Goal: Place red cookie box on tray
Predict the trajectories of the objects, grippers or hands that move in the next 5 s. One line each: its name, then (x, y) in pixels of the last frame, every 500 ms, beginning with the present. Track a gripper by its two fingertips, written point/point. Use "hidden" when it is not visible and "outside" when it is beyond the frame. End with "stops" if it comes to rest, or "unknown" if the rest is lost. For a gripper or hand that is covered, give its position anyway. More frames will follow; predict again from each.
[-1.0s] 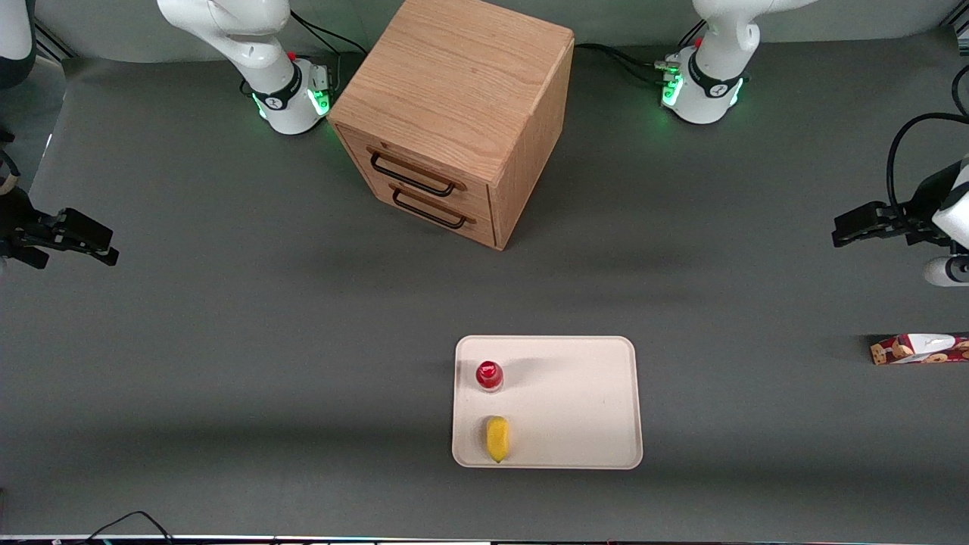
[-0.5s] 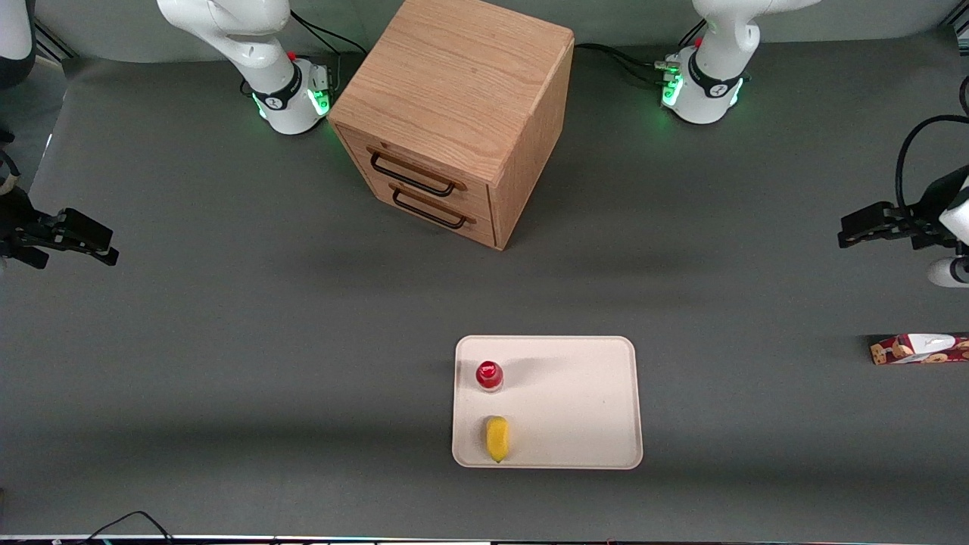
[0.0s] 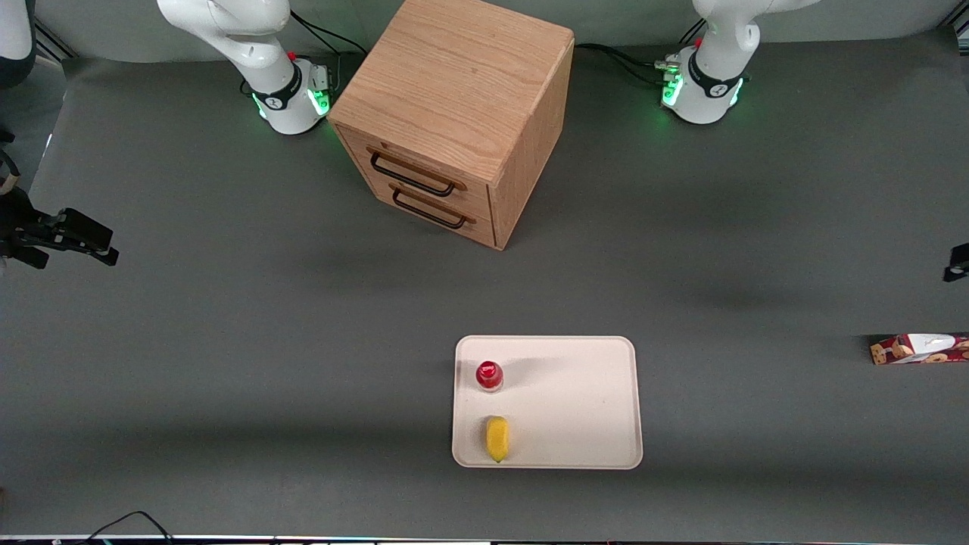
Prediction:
red cookie box: (925, 348) (925, 348) (925, 348) (925, 348) (925, 348) (928, 362) (936, 355) (846, 345) (725, 343) (644, 353) (620, 369)
right gripper: (945, 277)/(952, 253) outside outside (961, 360)/(940, 324) (959, 354)/(947, 332) (960, 355)/(948, 337) (961, 348)/(946, 342) (858, 338)/(837, 334) (729, 338)/(707, 340) (647, 352)/(624, 355) (625, 369)/(602, 371)

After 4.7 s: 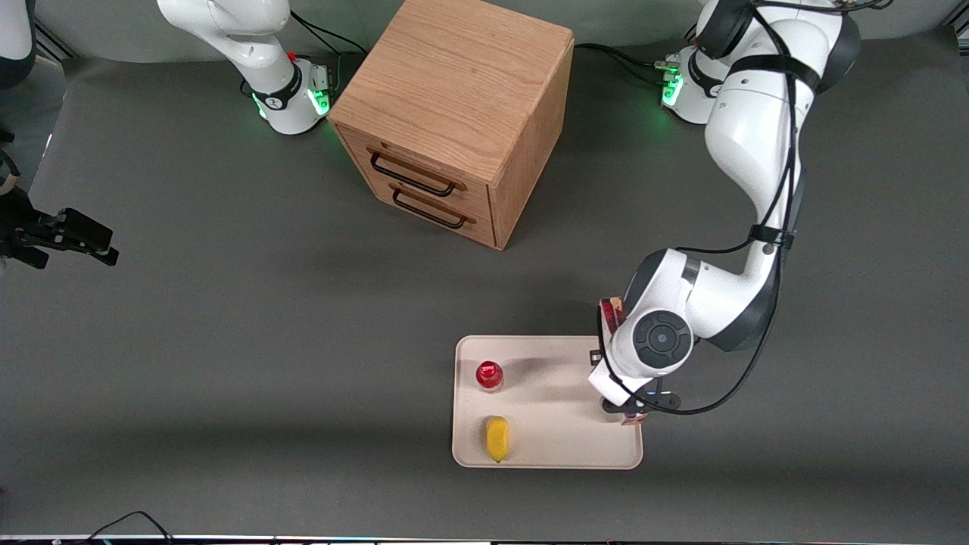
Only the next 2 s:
red cookie box: (622, 362) (617, 377) (613, 388) stops
right gripper: (627, 362)/(604, 365) (623, 375)/(600, 377) (624, 384)/(598, 384) (658, 373)/(629, 373) (745, 344)/(719, 353)

